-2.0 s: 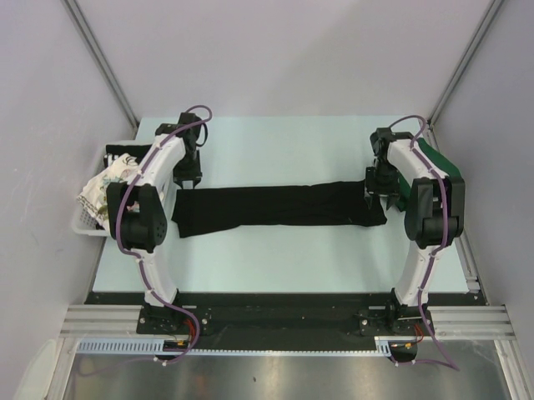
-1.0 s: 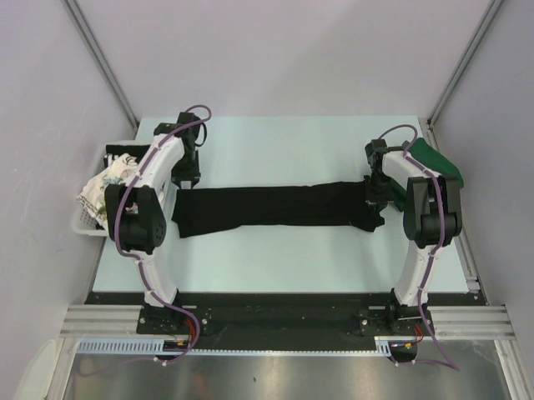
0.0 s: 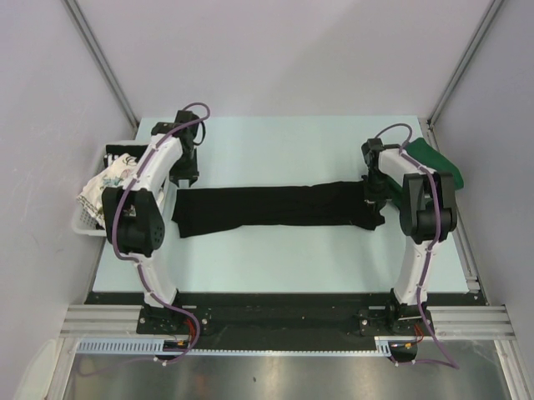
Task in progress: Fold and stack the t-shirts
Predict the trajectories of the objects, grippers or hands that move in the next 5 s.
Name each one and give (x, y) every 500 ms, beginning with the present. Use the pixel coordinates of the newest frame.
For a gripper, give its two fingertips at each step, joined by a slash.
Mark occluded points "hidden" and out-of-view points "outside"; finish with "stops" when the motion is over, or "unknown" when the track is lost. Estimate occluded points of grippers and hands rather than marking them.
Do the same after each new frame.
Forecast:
black t-shirt: (277, 206) (278, 203) (277, 201) (277, 198) (277, 196) (279, 191) (279, 187) (279, 184) stops
robot's left gripper: (180, 185)/(189, 185) (176, 182)/(185, 182) (175, 181)/(184, 181) (174, 177)/(184, 177) (174, 178)/(184, 178) (179, 176)/(188, 176) (181, 179)/(190, 179) (182, 186)/(191, 186) (187, 195)/(196, 195) (194, 199)/(204, 199) (200, 205)/(210, 205)
robot's right gripper: (375, 212)/(376, 212) (373, 198)/(374, 197) (369, 191)/(370, 191) (363, 181)/(363, 180) (362, 176)/(363, 176) (366, 166)/(366, 166) (363, 152)/(364, 152) (358, 139)/(359, 139) (356, 137)/(367, 137) (374, 102)/(389, 103) (389, 100)/(406, 101)

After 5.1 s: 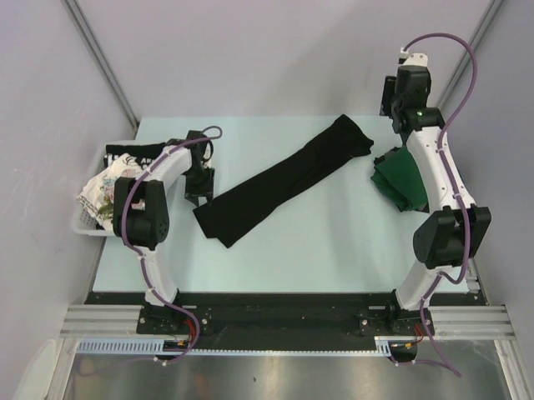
black t-shirt: (279, 182) (279, 182) (279, 182) (280, 183) (283, 187) (284, 193) (284, 204) stops
robot's left gripper: (200, 205)/(210, 205) (197, 210)/(207, 210) (202, 214)/(207, 214) (206, 215)/(206, 215) (214, 232)/(214, 232) (225, 243)/(225, 243) (224, 265)/(224, 265) (232, 267)/(237, 269) (237, 234)/(245, 239) (247, 201)/(255, 204) (227, 208)/(236, 211)
robot's right gripper: (389, 105)/(406, 106) (398, 104)/(418, 106) (400, 105)/(421, 107) (401, 105)/(423, 107) (401, 104)/(424, 106) (398, 102)/(422, 105) (385, 99)/(408, 102) (382, 102)/(405, 105) (379, 105)/(402, 108) (365, 125)/(389, 128) (350, 147)/(370, 149)

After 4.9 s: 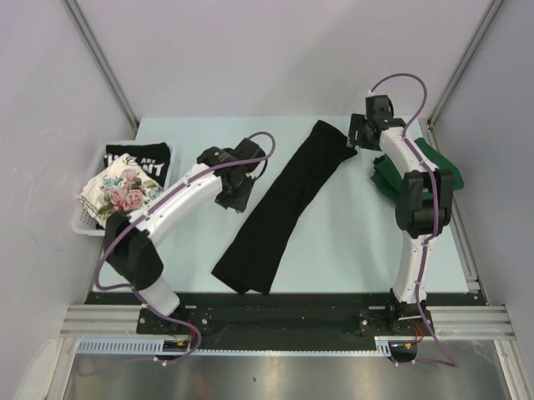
robot's left gripper: (229, 207)/(238, 210) (226, 205)/(236, 208) (227, 206)/(237, 208) (229, 208)/(238, 210) (230, 209)/(240, 211) (231, 210)/(241, 212) (232, 218)/(242, 220) (232, 237)/(241, 239) (234, 247)/(241, 248) (234, 256)/(243, 258) (229, 263)/(239, 265)
robot's right gripper: (351, 145)/(372, 148) (350, 149)/(368, 152) (347, 150)/(363, 154) (345, 143)/(351, 145) (340, 140)/(340, 140) (327, 132)/(327, 132) (324, 122)/(326, 124) (337, 120)/(345, 127) (353, 74)/(363, 77) (357, 102)/(368, 105) (360, 97)/(372, 100)

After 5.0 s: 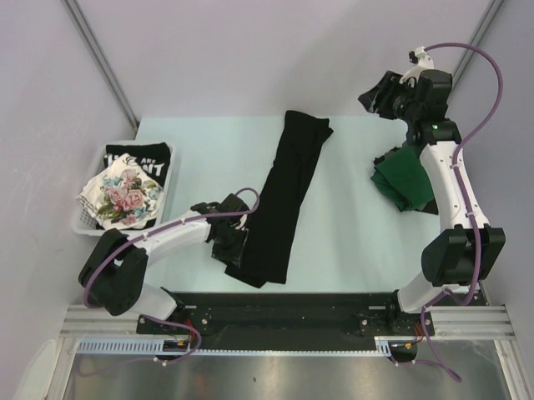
black t-shirt: (281, 198) (281, 198) (281, 198) (285, 199) (289, 201) (295, 204) (297, 205) (296, 205) (296, 203) (297, 200) (298, 197)
robot's left gripper: (229, 263)/(240, 265) (232, 267)/(240, 268) (237, 269)/(237, 269) (240, 270)/(240, 270) (259, 277)/(259, 277) (281, 282)/(281, 282) (279, 282)/(280, 283) (273, 284)/(277, 286) (276, 283)/(276, 283) (282, 273)/(282, 273) (283, 262)/(283, 262)
robot's right gripper: (360, 97)/(373, 100) (367, 97)/(380, 100) (371, 97)/(384, 100) (372, 96)/(385, 100) (372, 94)/(385, 98) (374, 94)/(386, 98) (372, 107)/(382, 111) (369, 147)/(382, 151) (369, 193)/(378, 195) (358, 216)/(365, 219) (345, 230)/(355, 236)

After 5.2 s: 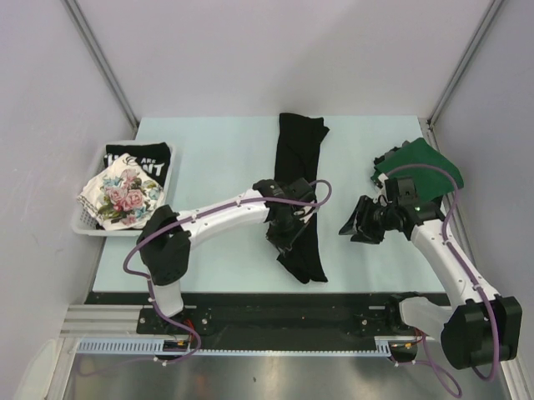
black t-shirt: (299, 196) (299, 187) (298, 179) (297, 177) (298, 174) (298, 171) (297, 167) stops
robot's left gripper: (286, 254)/(286, 254) (287, 236)/(287, 236) (286, 213)/(286, 213) (283, 210)/(283, 210) (278, 188)/(278, 188) (286, 180)/(286, 180) (278, 167)/(278, 167) (282, 166)/(282, 166) (283, 169)/(283, 169) (277, 172)/(280, 172) (272, 155)/(278, 156)
robot's right gripper: (340, 232)/(350, 238) (329, 232)/(340, 239) (324, 232)/(336, 243) (320, 225)/(331, 239) (317, 217)/(328, 232) (315, 215)/(326, 232) (314, 216)/(327, 233) (313, 217)/(327, 234) (314, 219)/(331, 238) stops

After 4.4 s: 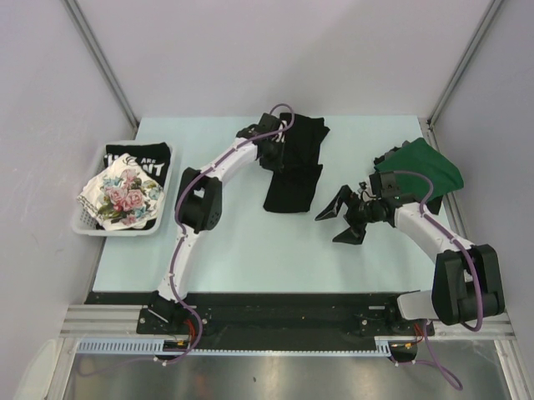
robot's left gripper: (279, 171)/(281, 171) (272, 163)/(278, 163) (274, 161)/(277, 161) (278, 184)/(282, 184) (260, 196)/(266, 196) (252, 196)/(257, 197) (250, 198)/(255, 199) (247, 196)/(252, 197) (249, 200)/(254, 201) (263, 211)/(268, 211) (268, 216)/(274, 215)
robot's right gripper: (316, 219)/(332, 239) (316, 217)/(332, 237) (332, 181)/(351, 197) (336, 174)/(360, 184) (314, 182)/(337, 193) (297, 189)/(317, 201) (296, 198)/(315, 208) (297, 205)/(305, 210) (301, 209)/(302, 209) (303, 211)/(304, 212) (305, 212)/(306, 212)

